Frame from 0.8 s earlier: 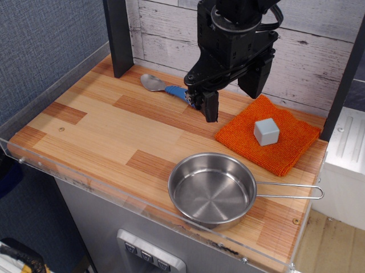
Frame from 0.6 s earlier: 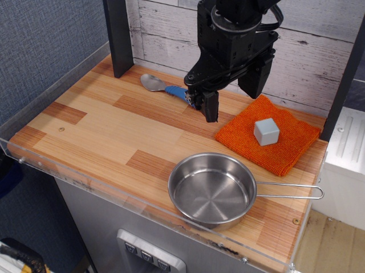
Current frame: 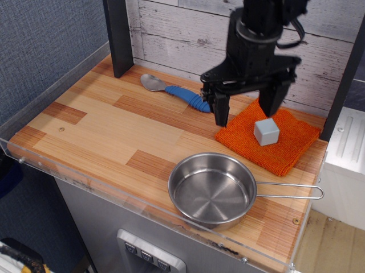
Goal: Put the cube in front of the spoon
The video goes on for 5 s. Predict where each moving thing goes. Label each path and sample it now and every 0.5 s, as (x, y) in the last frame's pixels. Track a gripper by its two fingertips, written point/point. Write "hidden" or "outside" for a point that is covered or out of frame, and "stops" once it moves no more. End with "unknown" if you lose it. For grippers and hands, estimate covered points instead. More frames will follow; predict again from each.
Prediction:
light gray cube: (266, 132) (266, 132) (266, 132) (269, 131) (284, 128) (282, 128) (285, 106) (258, 85) (178, 75) (127, 74) (115, 79)
black robot gripper: (222, 126)/(269, 116) (236, 139)/(281, 133) (247, 141)/(289, 133) (258, 145)/(295, 137) (274, 143)/(298, 139) (272, 143)/(297, 139) (273, 121)/(300, 116) (246, 101)/(274, 94) (168, 92)/(194, 82) (120, 90)/(143, 80) (110, 94)/(131, 85)

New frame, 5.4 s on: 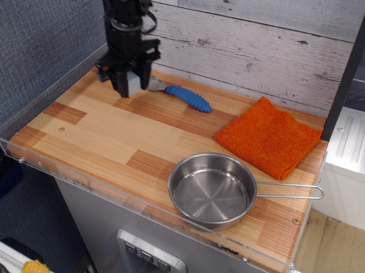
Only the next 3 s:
light gray cube: (130, 84) (140, 90) (146, 92) stops
black robot gripper: (125, 97)/(144, 89) (135, 104)/(153, 96) (139, 109)/(161, 98) (137, 108)/(165, 93) (140, 102)/(170, 85) (145, 75)/(179, 54) (149, 59)/(185, 36)

